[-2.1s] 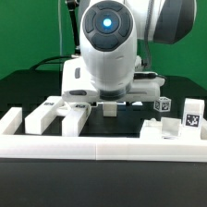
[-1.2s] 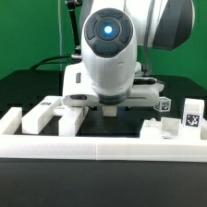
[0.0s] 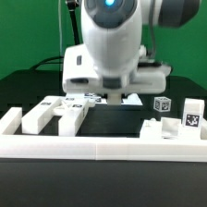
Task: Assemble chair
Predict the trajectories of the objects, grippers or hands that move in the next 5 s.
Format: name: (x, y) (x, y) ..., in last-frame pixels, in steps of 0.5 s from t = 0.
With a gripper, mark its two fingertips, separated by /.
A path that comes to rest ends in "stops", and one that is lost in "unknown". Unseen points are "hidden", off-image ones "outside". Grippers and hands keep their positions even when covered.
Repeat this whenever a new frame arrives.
white chair leg: (114, 97) (118, 88) (122, 79) (124, 80) (124, 84) (134, 86) (151, 88) (152, 94) (154, 100) (155, 103) (155, 108)
gripper: (109, 93)/(122, 93) (110, 89)/(125, 88) (115, 74)/(131, 73) (113, 75)/(129, 75) (120, 68)/(138, 69) (124, 69)/(142, 69) (143, 71)/(161, 71) (145, 78)/(163, 79) (147, 82)/(165, 83) (148, 86)/(166, 87) (148, 92)/(166, 93)

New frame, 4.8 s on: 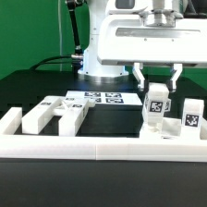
white chair leg: (155, 107) (154, 111) (154, 111) (154, 112) (155, 112) (155, 112) (155, 112) (155, 112) (155, 112) (154, 112) (152, 112)
gripper: (148, 90)/(166, 91) (148, 95)/(165, 95) (147, 95)/(164, 96) (148, 96)/(165, 97) (145, 96)/(167, 98) (138, 91)/(176, 94) (138, 88)/(176, 90) (137, 95)/(176, 95) (135, 96)/(173, 95) (141, 96)/(165, 95) (144, 96)/(162, 96)

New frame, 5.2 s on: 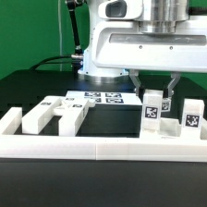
white chair leg: (151, 113) (155, 114) (160, 115) (165, 116) stops
white chair seat with attached leg: (172, 128) (176, 129) (178, 129) (180, 129) stops
gripper: (145, 96)/(162, 97) (148, 96)/(163, 99) (155, 97)/(166, 101) (163, 98)/(169, 102) (161, 97)/(173, 103) (152, 97)/(184, 103) (148, 98)/(187, 102) (145, 101)/(186, 101) (156, 101)/(175, 101) (156, 101)/(174, 102) (158, 100)/(172, 103)

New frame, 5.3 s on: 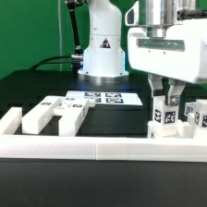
gripper: (160, 100)/(170, 104) (164, 101)/(168, 104) (167, 101)/(167, 105) (170, 101)/(169, 106) (164, 100)/(178, 107) (156, 100)/(187, 107) (151, 104)/(189, 109) (147, 105)/(187, 108) (158, 106)/(176, 107) (158, 106)/(175, 108) (161, 106)/(173, 109)

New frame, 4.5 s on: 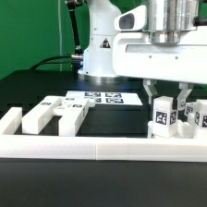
gripper: (158, 106)/(175, 108) (161, 106)/(173, 109) (165, 106)/(171, 110) (166, 106)/(167, 110) (169, 106)/(165, 110) (170, 105)/(165, 113) (162, 105)/(173, 113) (151, 105)/(180, 112) (146, 106)/(183, 111) (155, 107)/(172, 109) (156, 107)/(170, 110)

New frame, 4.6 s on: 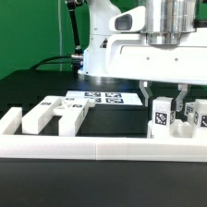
gripper: (155, 107)/(172, 109) (157, 107)/(169, 110) (160, 107)/(166, 110) (166, 107)/(164, 111) (167, 107)/(163, 111) (165, 106)/(170, 115) (156, 107)/(178, 115) (149, 107)/(186, 113) (147, 108)/(187, 112) (157, 109)/(175, 111) (155, 108)/(169, 111)

